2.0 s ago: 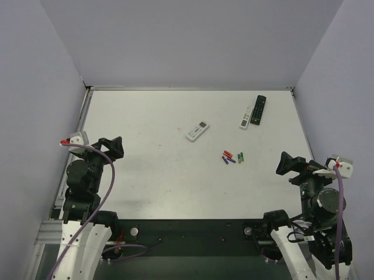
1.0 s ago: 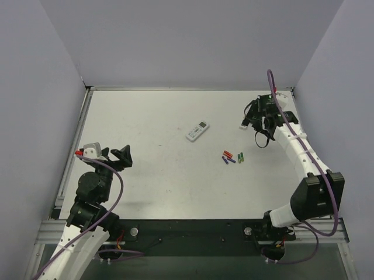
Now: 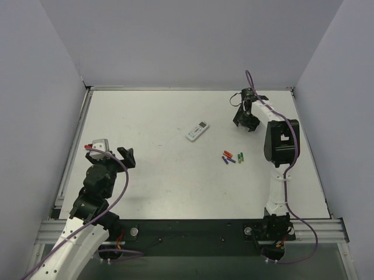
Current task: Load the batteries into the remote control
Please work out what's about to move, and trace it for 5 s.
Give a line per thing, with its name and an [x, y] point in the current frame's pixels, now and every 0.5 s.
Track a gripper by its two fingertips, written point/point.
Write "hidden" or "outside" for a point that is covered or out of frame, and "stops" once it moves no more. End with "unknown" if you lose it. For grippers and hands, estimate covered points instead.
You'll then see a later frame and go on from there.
slim white remote control: [246, 117] [238, 117] [219, 117] [198, 138] [192, 155] [189, 156] [185, 158] [170, 138] [158, 132] [157, 129] [157, 128]
robot's left gripper: [111, 152]/[132, 148] [117, 151]/[138, 150] [137, 138]/[155, 148] [162, 124]/[174, 145] [190, 140]/[190, 162] [187, 147]/[185, 161] [184, 152]/[183, 158] [167, 139]/[172, 143] [159, 133]/[163, 131] [161, 129]/[163, 126] [158, 128]/[161, 124]
robot's right gripper: [239, 126]/[248, 130] [241, 127]/[245, 128] [221, 123]/[226, 123] [202, 150]/[206, 149] [197, 165]/[201, 162] [195, 166]/[199, 163] [192, 163]/[198, 158] [198, 141]/[209, 135] [179, 144]/[190, 136] [166, 147]/[175, 139] [166, 141]/[169, 137]

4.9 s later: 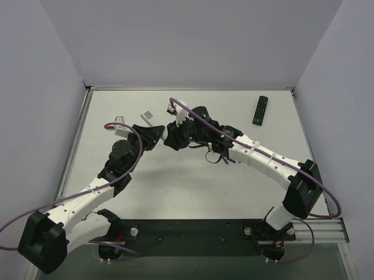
slim white remote control: [157, 128] [160, 132] [162, 135] [162, 137] [163, 134] [163, 129] [163, 130] [162, 132] [161, 134] [160, 147] [159, 161]
white battery cover: [165, 137] hidden hidden [173, 145] [174, 141] [175, 137] [176, 138] [180, 144] [188, 158] [192, 169] [193, 171]
robot's left gripper: [160, 128]/[163, 125] [149, 126]/[155, 118] [155, 130]/[158, 124] [156, 133]/[157, 130] [158, 125]/[158, 123] [157, 123]/[158, 121] [157, 122]/[157, 120] [156, 126]/[156, 124] [155, 128]/[155, 125] [154, 140]/[156, 137] [154, 153]/[157, 152]
robot's right gripper: [165, 141]/[169, 138] [171, 146]/[174, 142] [171, 147]/[174, 143] [172, 144]/[181, 138] [168, 130]/[176, 130] [171, 132]/[174, 132] [173, 132]/[175, 133] [175, 137]/[180, 137] [175, 135]/[183, 134] [192, 150]/[202, 147] [212, 156]/[220, 154]

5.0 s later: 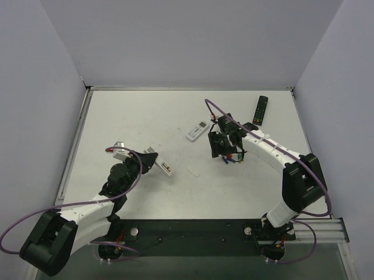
slim white remote control: [159, 162] [159, 163] [160, 164] [160, 165] [161, 166] [161, 165] [161, 165] [163, 163] [169, 156] [176, 144] [182, 136]
green battery: [239, 159] [239, 159] [239, 159] [239, 159] [239, 159] [239, 159] [239, 159] [237, 154] [225, 145] [202, 143] [188, 142]
robot's left gripper: [154, 155]/[156, 153] [154, 156]/[156, 154] [155, 157]/[157, 155] [155, 158]/[158, 156] [156, 158]/[158, 157] [156, 158]/[158, 157] [156, 158]/[159, 157] [158, 157]/[161, 156] [166, 146]/[168, 145] [175, 129]/[176, 128] [181, 127]/[182, 126]
robot's right gripper: [214, 157]/[222, 155] [223, 158]/[225, 158] [227, 157]/[229, 157] [228, 157]/[230, 156] [231, 156]/[234, 156] [237, 155]/[238, 155] [238, 158]/[239, 158] [238, 158]/[238, 158] [222, 136]/[223, 136] [194, 137]/[194, 137] [185, 138]/[185, 138]

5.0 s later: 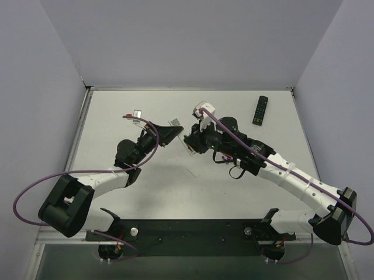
slim white remote control: [182, 136] [181, 135] [181, 135] [181, 134] [180, 135] [180, 135] [179, 135] [179, 137] [179, 140] [180, 143] [181, 144]
green battery: [188, 142] [188, 141] [187, 141] [187, 141] [186, 141] hidden hidden [185, 145] [184, 150] [184, 154] [184, 155]
robot's right gripper: [185, 139]/[185, 138] [185, 140]/[186, 140] [185, 141]/[186, 141] [185, 141]/[185, 140] [185, 142]/[185, 141] [183, 144]/[186, 141] [180, 147]/[189, 137] [186, 147]/[192, 134] [183, 152]/[182, 142] [181, 149]/[180, 144] [180, 148]/[180, 148]

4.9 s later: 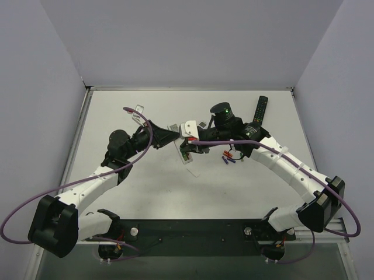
slim white remote control: [181, 144] [181, 146] [180, 151] [178, 153] [174, 148] [172, 144] [170, 143] [169, 141] stops
green battery: [184, 155] [184, 157] [183, 162] [181, 164] [178, 158] [177, 153] [175, 153] [174, 151] stops
robot's left gripper: [179, 134]/[180, 133] [180, 135]/[181, 135] [180, 140]/[181, 140] [178, 143]/[180, 142] [174, 139]/[176, 138] [171, 134]/[172, 133] [168, 135]/[169, 133] [166, 133]/[167, 132] stops
robot's right gripper: [180, 149]/[180, 147] [180, 151]/[180, 151] [178, 157]/[178, 157] [177, 160]/[177, 159] [174, 165]/[174, 155] [171, 166]/[171, 150] [171, 160]/[172, 140] [186, 138]/[198, 126] [179, 146]/[184, 142] [177, 152]/[180, 150] [177, 154]/[178, 153]

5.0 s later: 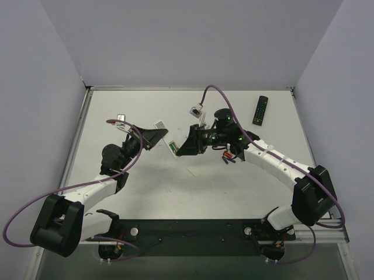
slim white remote control: [167, 139] [167, 140] [165, 150] [164, 157] [164, 163] [162, 164] [160, 164] [159, 162] stops
green battery: [173, 148] [172, 149] [170, 159] [169, 166] [168, 172] [166, 174] [164, 172] [163, 171] stops
robot's left gripper: [166, 130]/[166, 129] [166, 130]/[166, 129] [163, 140]/[164, 140] [160, 148]/[162, 147] [162, 154]/[165, 154] [161, 155]/[164, 155] [158, 154]/[162, 155] [157, 154]/[161, 154] [155, 152]/[159, 152] stops
robot's right gripper: [177, 154]/[178, 153] [175, 154]/[177, 153] [186, 144]/[196, 139] [229, 143]/[246, 144] [241, 153]/[247, 154] [241, 155]/[243, 155] [245, 163]/[246, 164] [241, 156]/[252, 165] [240, 157]/[256, 149] [240, 165]/[246, 152] [240, 169]/[244, 158]

